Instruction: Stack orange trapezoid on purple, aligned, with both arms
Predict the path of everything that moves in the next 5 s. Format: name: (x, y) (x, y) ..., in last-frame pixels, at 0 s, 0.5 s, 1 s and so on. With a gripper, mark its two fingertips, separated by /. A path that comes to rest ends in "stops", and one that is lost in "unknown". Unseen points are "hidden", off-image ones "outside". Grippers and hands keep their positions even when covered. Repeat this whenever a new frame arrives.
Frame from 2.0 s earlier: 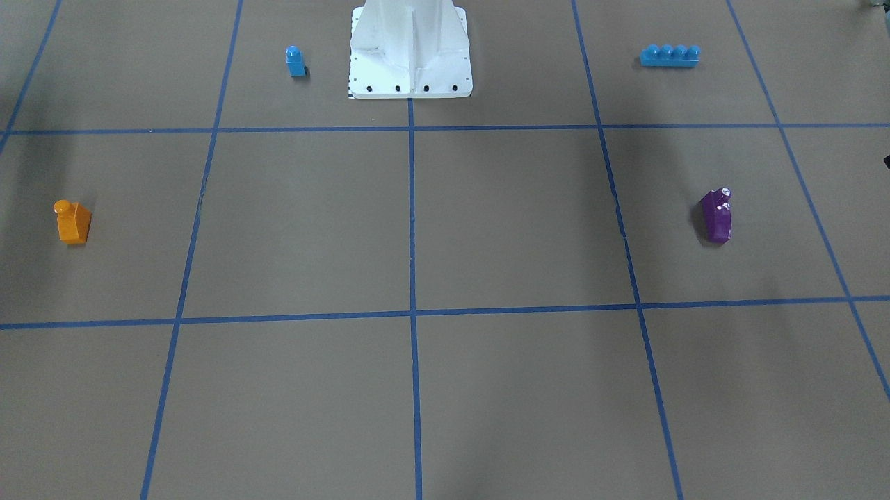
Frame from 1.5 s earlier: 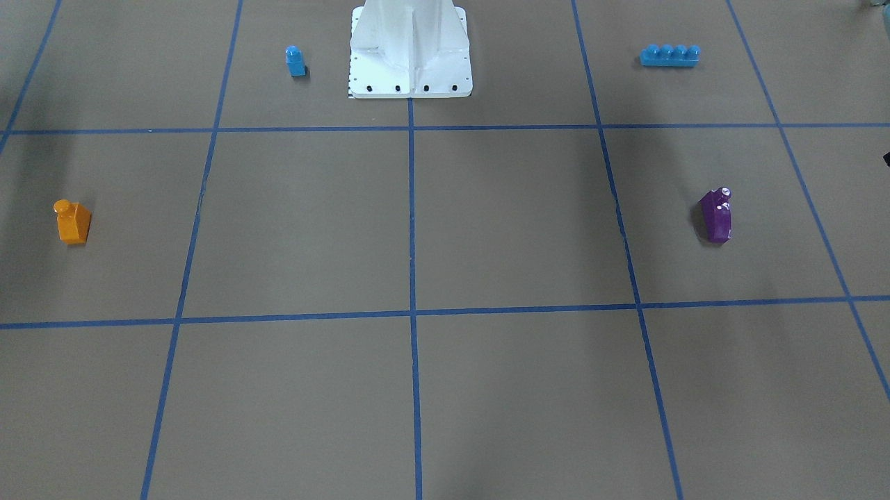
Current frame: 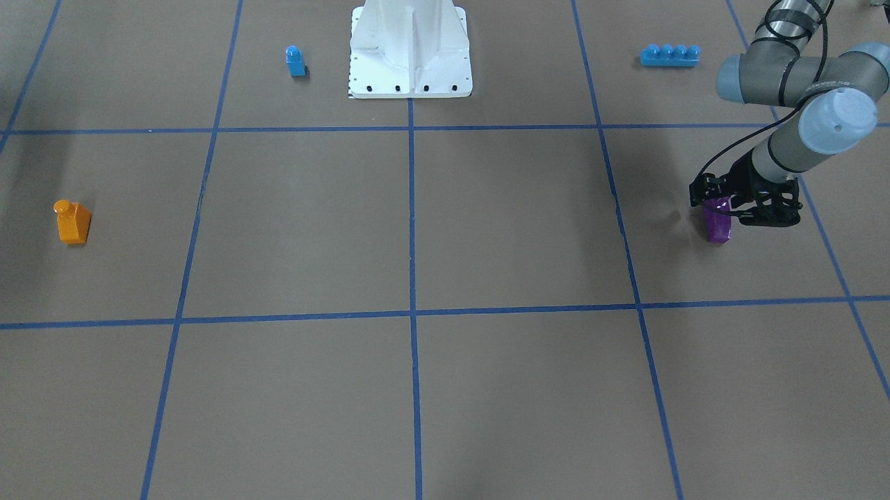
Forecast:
purple trapezoid block: (716, 217) (689, 214) (655, 212) (556, 217) (458, 223) (397, 228) (404, 234) (410, 239) stops
robot's left gripper: (734, 204)/(694, 202) (713, 202)/(697, 201) (651, 195)/(634, 194) (502, 187)/(485, 186) (414, 204)/(397, 204) (406, 218)/(389, 218) (417, 226)/(400, 227) (418, 226)/(401, 227) (424, 226)/(396, 227) (426, 220)/(378, 222) (421, 204)/(368, 205)

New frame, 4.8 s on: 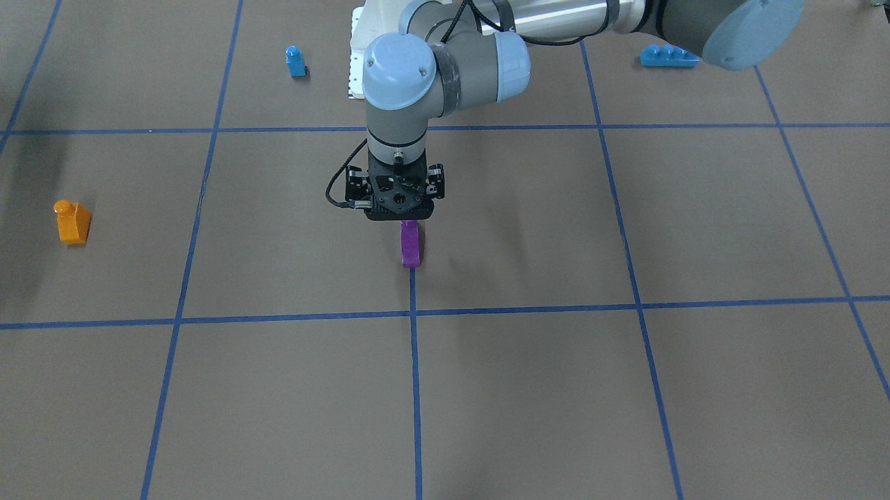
orange trapezoid block: (72, 222) (72, 222) (72, 222) (72, 222) (72, 222) (72, 222) (88, 226) (133, 229) (264, 210) (366, 197) (385, 203)
robot's left gripper: (422, 209)/(370, 211) (422, 202)/(368, 204) (422, 201)/(369, 204) (423, 201)/(371, 204) (428, 202)/(375, 206) (428, 201)/(376, 205) (428, 202)/(376, 206) (449, 196)/(397, 199) (535, 189)/(485, 187) (593, 191)/(543, 188) (595, 192)/(545, 188)
robot's right gripper: outside (31, 215)/outside (74, 214)/(20, 220) (90, 212)/(37, 220) (88, 213)/(38, 221) (88, 216)/(45, 222) (89, 224)/(70, 227) (142, 231)/(123, 233) (287, 216)/(269, 217) (391, 196)/(373, 196) (416, 206)/(398, 206)

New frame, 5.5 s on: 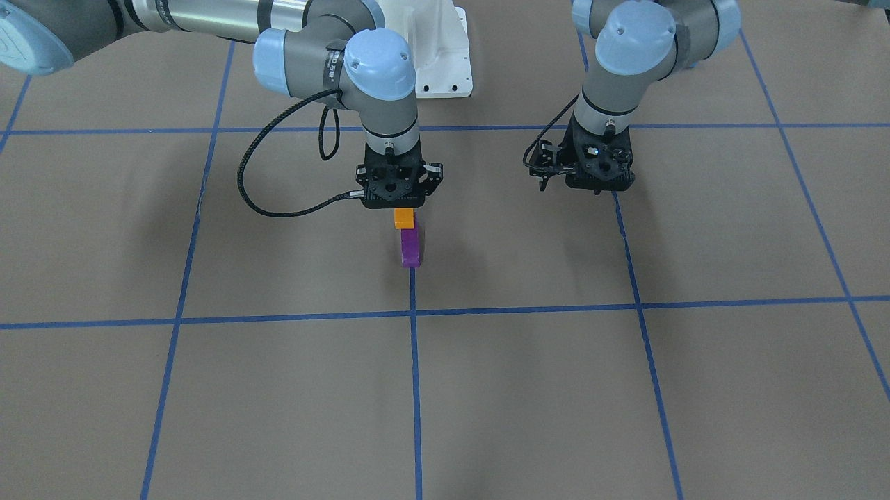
robot's right gripper: (414, 209)/(395, 209) (412, 214)/(394, 215) (413, 214)/(395, 215) (414, 212)/(396, 213) (416, 213)/(398, 215) (416, 215)/(398, 216) (415, 218)/(397, 219) (414, 219)/(396, 220) (414, 220)/(397, 220) (424, 218)/(392, 219) (422, 204)/(372, 207)

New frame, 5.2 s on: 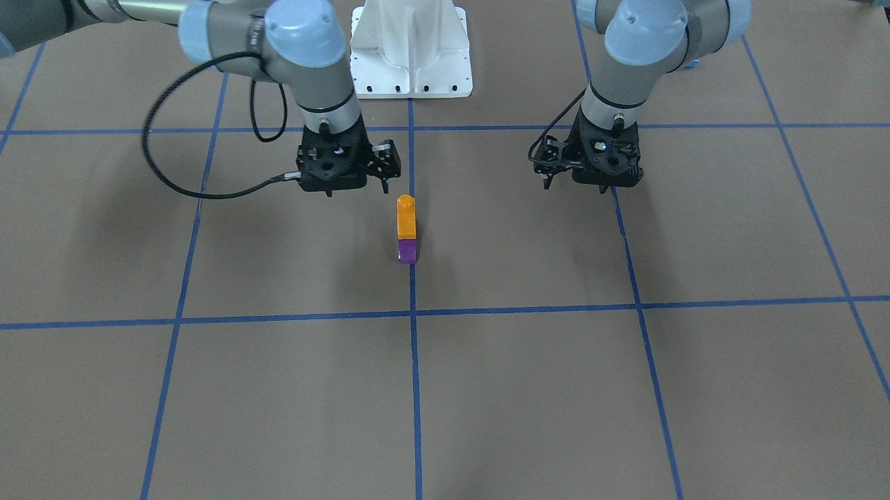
robot's left gripper: (600, 191)/(549, 187) (728, 199)/(672, 193) (884, 195)/(823, 191) outside/(889, 171) outside outside outside stops
robot's right gripper: (388, 196)/(336, 199) (234, 201)/(177, 203) (21, 213)/outside outside outside outside outside outside stops

